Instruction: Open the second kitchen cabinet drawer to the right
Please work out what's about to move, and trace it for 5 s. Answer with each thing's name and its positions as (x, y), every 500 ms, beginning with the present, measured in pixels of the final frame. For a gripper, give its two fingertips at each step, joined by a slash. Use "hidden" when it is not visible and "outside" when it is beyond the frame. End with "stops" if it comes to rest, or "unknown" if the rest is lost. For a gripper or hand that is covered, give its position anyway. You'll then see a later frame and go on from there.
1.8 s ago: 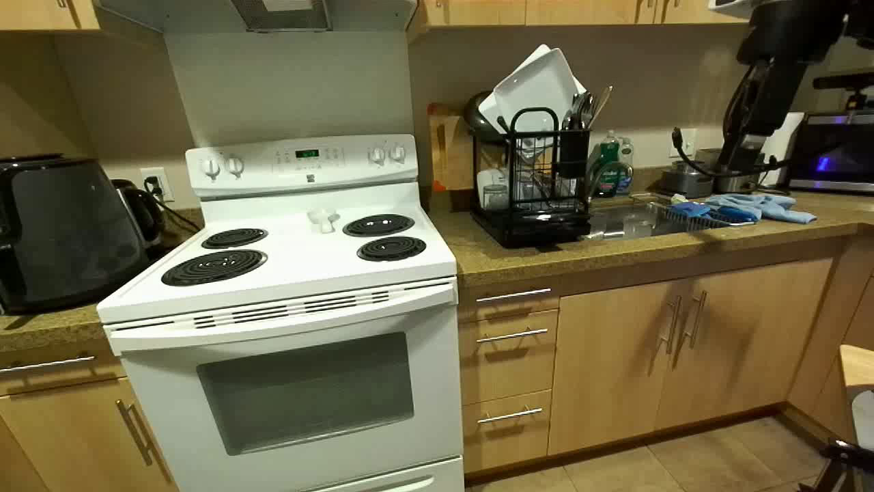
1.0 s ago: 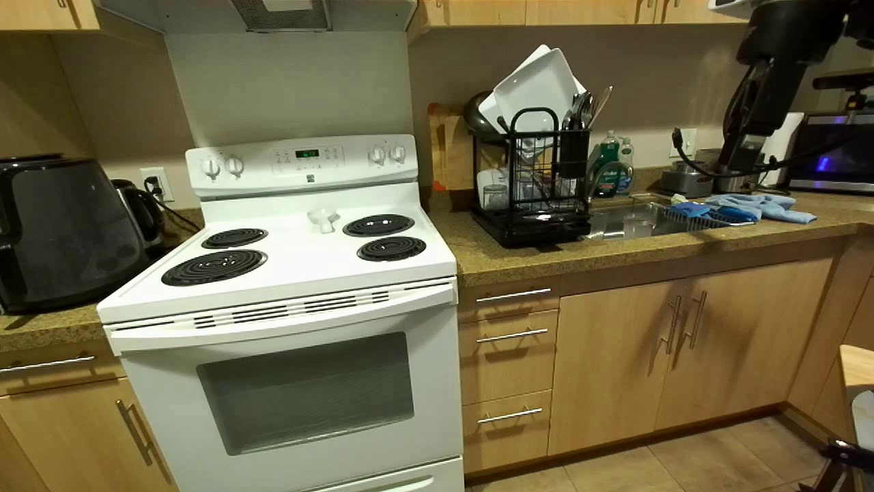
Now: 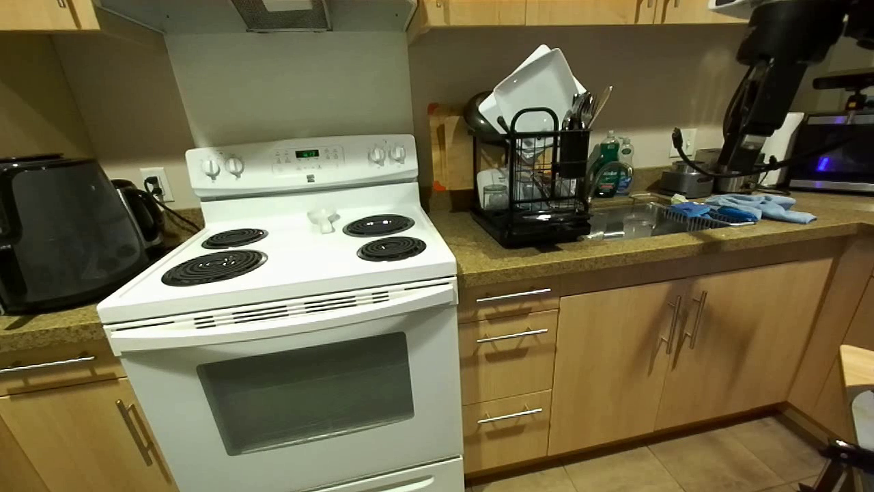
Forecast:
gripper: (727, 165)/(737, 172) (727, 165)/(737, 172) (726, 175)/(736, 183) (711, 212)/(719, 228) (691, 241)/(699, 266) (679, 253)/(688, 284) (665, 267)/(678, 303) (648, 286)/(669, 325) (609, 288)/(630, 325) (573, 301)/(594, 335) (551, 317)/(573, 350)

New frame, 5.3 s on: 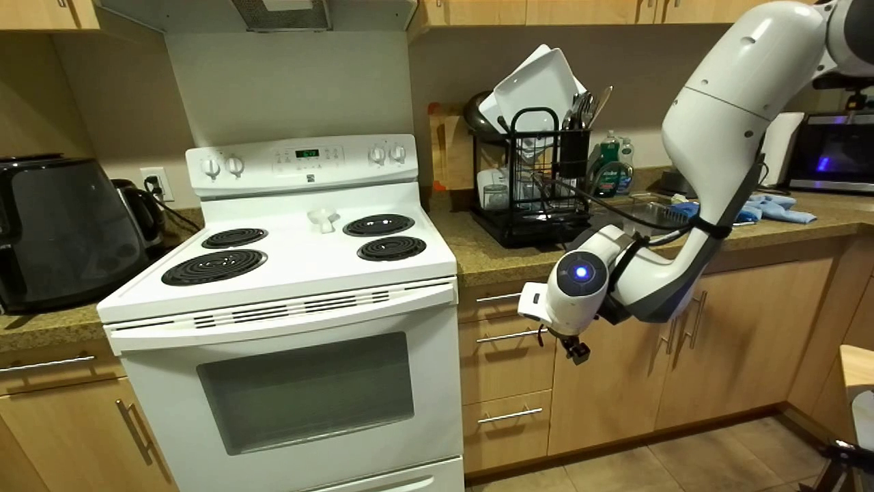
gripper: (547, 320)/(569, 353) (548, 321)/(569, 354) (545, 340)/(568, 373) (531, 335)/(550, 367) (526, 332)/(541, 363) (522, 325)/(533, 356) (520, 326)/(528, 357) (518, 325)/(524, 355) (515, 323)/(521, 353) (515, 319)/(520, 348) (516, 322)/(519, 342)

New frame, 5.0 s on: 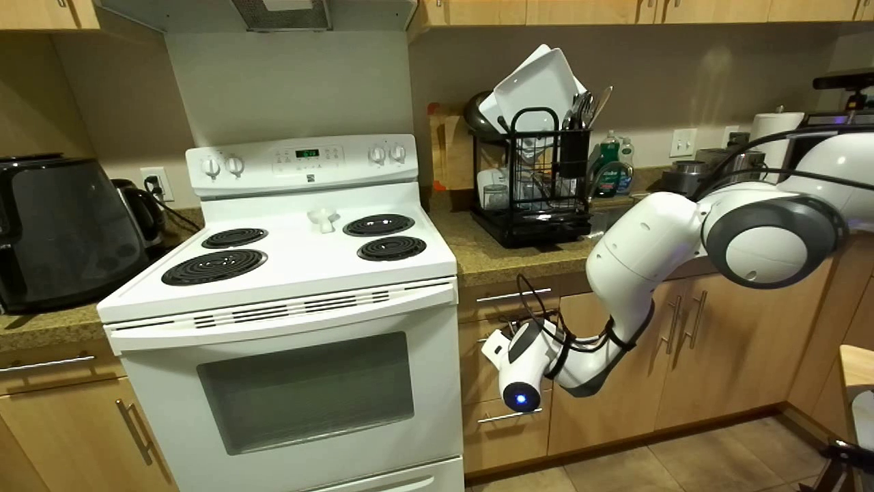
wooden drawer with metal handle: (507, 357) (507, 357) (507, 357) (512, 365) (517, 372) (522, 379) stops
gripper: (516, 322)/(519, 342) (517, 329)/(518, 334) (517, 330)/(517, 334) (521, 337)/(522, 342) (527, 353)/(528, 363) (520, 362)/(525, 390) (512, 349)/(517, 385) (511, 357)/(517, 397) (506, 350)/(511, 391) (512, 336)/(514, 373) (508, 325)/(513, 359)

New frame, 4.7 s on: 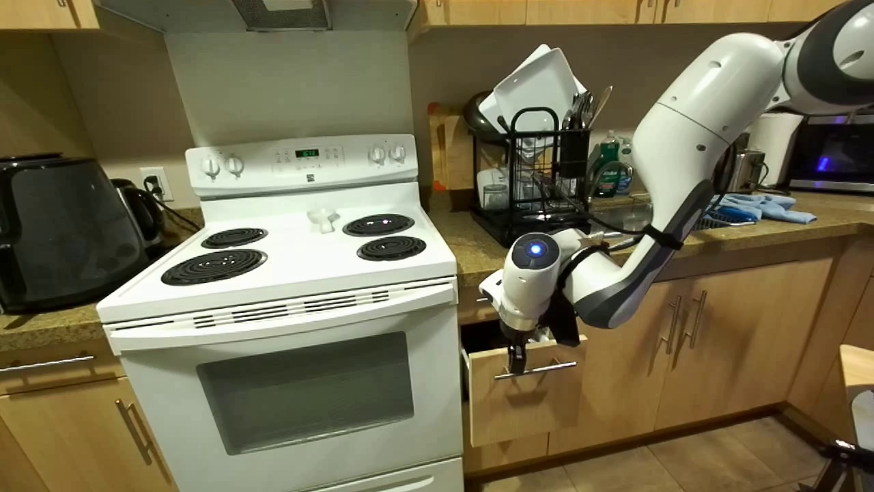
wooden drawer with metal handle: (522, 379) (522, 379) (522, 379) (522, 379) (523, 382) (528, 392) (534, 401) (540, 410) stops
gripper: (512, 332)/(513, 368) (507, 323)/(514, 356) (511, 333)/(529, 362) (515, 344)/(534, 371) (519, 358)/(534, 386) (516, 380)/(530, 409) (517, 399)/(533, 430) (545, 414)/(567, 447) (568, 425)/(596, 459) (571, 420)/(602, 454) (547, 380)/(570, 416)

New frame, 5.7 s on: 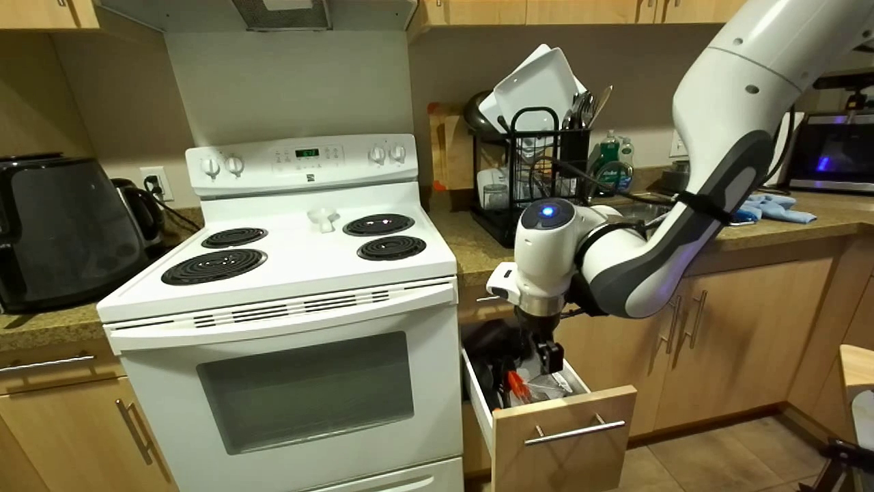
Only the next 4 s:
gripper: (526, 336)/(545, 371) (535, 320)/(551, 355) (547, 308)/(556, 342) (565, 291)/(565, 324) (598, 274)/(598, 307) (613, 262)/(616, 295) (622, 256)/(626, 287) (627, 241)/(634, 270) (638, 227)/(647, 254)

